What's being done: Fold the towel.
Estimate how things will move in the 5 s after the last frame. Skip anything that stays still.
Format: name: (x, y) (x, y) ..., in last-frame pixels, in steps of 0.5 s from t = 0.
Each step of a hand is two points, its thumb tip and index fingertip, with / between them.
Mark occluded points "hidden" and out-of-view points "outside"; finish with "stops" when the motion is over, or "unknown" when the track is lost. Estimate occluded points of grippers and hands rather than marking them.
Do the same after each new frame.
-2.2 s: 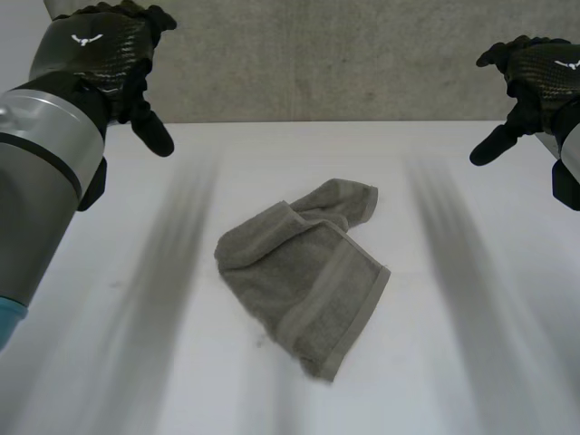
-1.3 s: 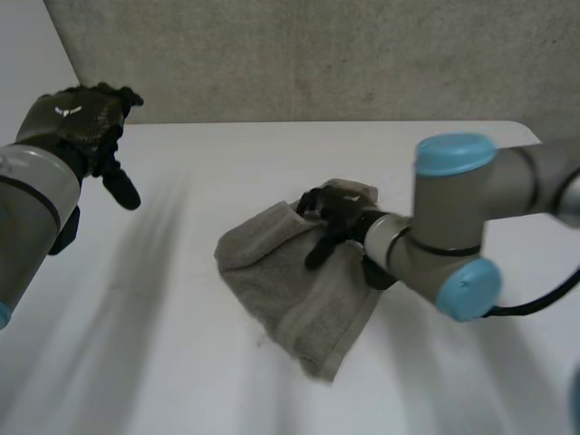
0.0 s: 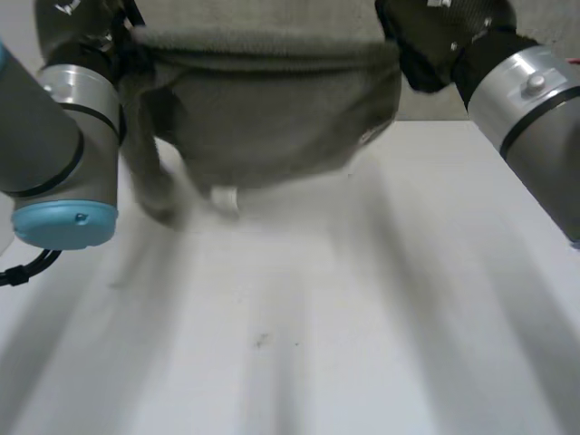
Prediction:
grey towel: (256, 112) (232, 272) (242, 285) (271, 160) (301, 80) (303, 207) (296, 247) (300, 240) (305, 208) (295, 118) (296, 138)
left black robot hand: (145, 65)/(141, 34) (208, 354)/(230, 265) (203, 271)/(225, 205) (167, 110)/(180, 81) (151, 75)/(157, 61) (167, 288)/(196, 221) (166, 274)/(195, 214) (159, 243)/(179, 205) (122, 150)/(139, 126) outside outside
right black robot hand: (406, 73)/(393, 47) (386, 224)/(371, 204) (395, 265)/(378, 245) (438, 113)/(427, 99) (433, 89)/(421, 68) (414, 257)/(397, 233) (416, 280)/(398, 257) (430, 265)/(412, 239) (484, 177)/(464, 152) outside outside

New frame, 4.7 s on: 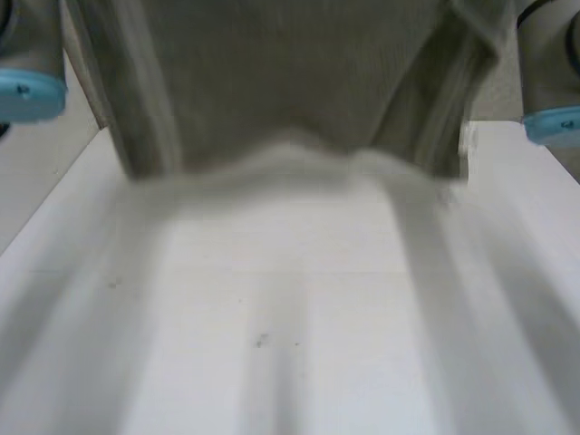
grey towel: (285, 65) (304, 196) (311, 219) (310, 216) (308, 216) (307, 234) (310, 244) (312, 255) (314, 259) (352, 265) (337, 270)
left black robot hand: outside (158, 249)/(167, 227) (145, 245)/(153, 222) (138, 243)/(145, 220) (138, 243)/(145, 220) (125, 306)/(137, 285) (134, 283)/(147, 239) (142, 260)/(158, 193) (149, 260)/(160, 179) (150, 264)/(157, 179) (148, 264)/(155, 177)
right black robot hand: outside (423, 279)/(399, 251) (450, 290)/(430, 246) (456, 283)/(454, 257) (449, 277)/(450, 258) (510, 257)/(495, 236) (498, 243)/(477, 204) (485, 229)/(459, 172) (492, 265)/(467, 213) (542, 263)/(527, 229) (394, 227)/(378, 200)

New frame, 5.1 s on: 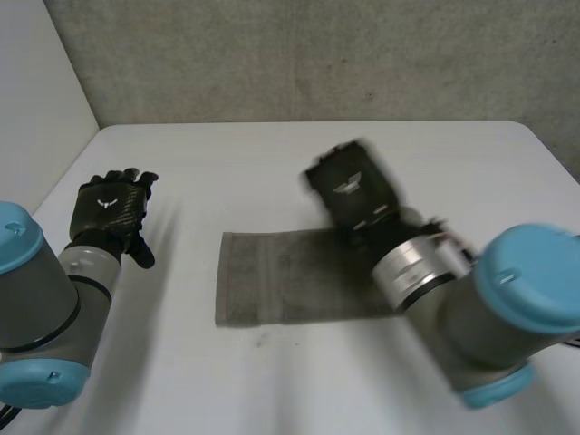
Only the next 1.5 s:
grey towel: (324, 270) (314, 279) (314, 279) (289, 276)
left black robot hand: (148, 264)/(154, 177) (175, 269)/(188, 181) (252, 321)/(279, 239) (188, 261)/(203, 167)
right black robot hand: (335, 222)/(317, 195) (307, 288)/(270, 212) (418, 315)/(396, 264) (294, 299)/(274, 266)

